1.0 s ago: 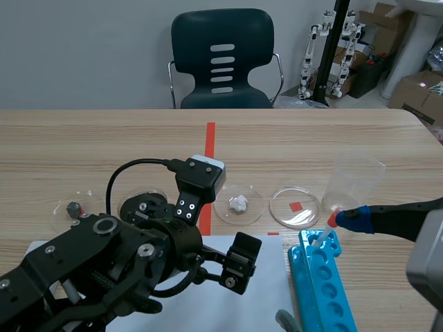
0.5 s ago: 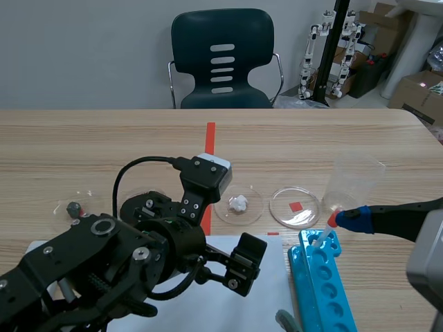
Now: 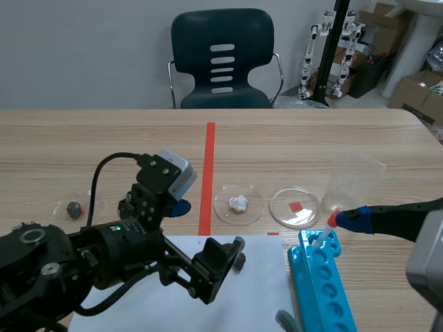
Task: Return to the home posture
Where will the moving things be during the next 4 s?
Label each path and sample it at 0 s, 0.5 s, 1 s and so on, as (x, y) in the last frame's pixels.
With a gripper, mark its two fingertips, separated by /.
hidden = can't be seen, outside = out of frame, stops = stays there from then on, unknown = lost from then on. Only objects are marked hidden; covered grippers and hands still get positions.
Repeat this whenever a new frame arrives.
left gripper: (189, 207)/(240, 241) (106, 176)/(165, 218) (97, 183)/(164, 229) (89, 189)/(162, 240) (86, 191)/(161, 244) (85, 188)/(161, 242) stops

